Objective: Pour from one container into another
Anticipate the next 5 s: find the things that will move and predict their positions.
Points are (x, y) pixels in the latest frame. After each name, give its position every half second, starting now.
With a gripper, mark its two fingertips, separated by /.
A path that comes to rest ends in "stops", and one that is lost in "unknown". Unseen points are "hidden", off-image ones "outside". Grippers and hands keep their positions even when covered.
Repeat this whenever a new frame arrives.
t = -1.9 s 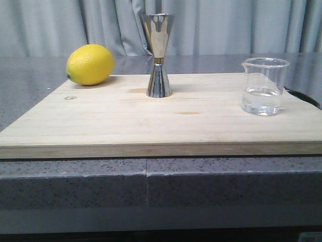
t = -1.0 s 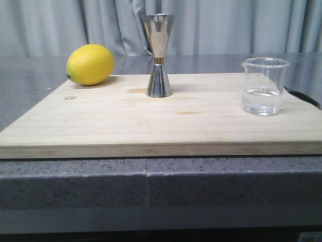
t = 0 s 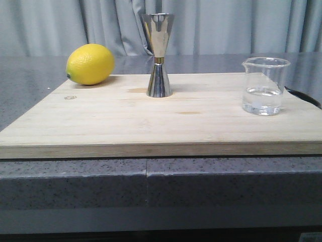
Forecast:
steel double-cone jigger: (158, 55) (158, 55) (158, 55) (158, 55) (158, 55) (158, 55) (158, 55) (158, 55) (158, 55) (159, 55) (162, 41)
robot's left gripper: outside outside outside outside outside outside (54, 34)/(64, 31) (114, 40)/(127, 41) (163, 42)/(177, 44) (172, 42)/(181, 43) (176, 37)/(183, 38)

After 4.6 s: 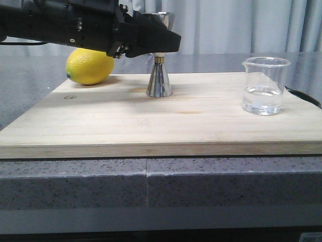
steel double-cone jigger: (159, 55) (162, 38) (166, 20) (167, 10) stops
small clear glass beaker: (264, 86) (264, 86) (264, 86) (264, 86) (264, 86) (264, 86) (264, 86) (265, 86) (266, 83) (266, 58) (250, 1)
robot's left gripper: (172, 42)/(181, 43) (180, 27)/(186, 27) (183, 11)/(188, 9) outside stops
robot's right gripper: outside outside outside outside outside (262, 24)/(306, 21) (253, 75)/(299, 69) (232, 90)/(275, 81) (234, 91)/(260, 86) (242, 65)/(267, 61) outside

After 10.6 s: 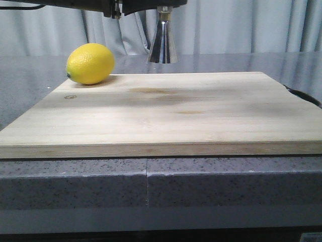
small clear glass beaker: hidden hidden hidden hidden hidden hidden hidden hidden hidden (275, 19) (254, 54)
robot's right gripper: outside outside outside outside outside outside outside outside outside (255, 26)/(274, 22) (233, 64)/(249, 58)

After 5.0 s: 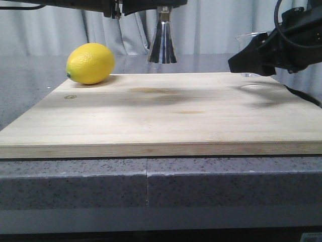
steel double-cone jigger: (164, 11) (164, 11) (164, 11) (164, 11) (164, 11) (164, 11) (164, 11) (164, 15) (164, 23) (165, 55) (165, 55)
small clear glass beaker: (254, 54) (252, 63) (255, 66) (260, 70) stops
robot's left gripper: outside outside outside outside outside outside outside outside outside (182, 45)/(187, 44) (182, 44)/(188, 43)
robot's right gripper: (233, 64)/(249, 58) (230, 71)/(246, 66) (234, 76)/(250, 70) (233, 79)/(255, 71) (243, 39)/(272, 38) (270, 3)/(303, 7) outside outside stops

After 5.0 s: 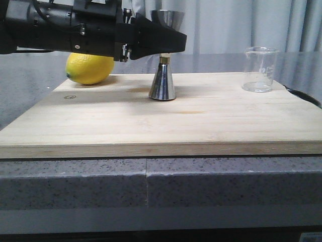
robot's left gripper: (182, 44)/(188, 43) (180, 53)/(188, 54) (140, 27)/(149, 33) outside outside outside outside stops

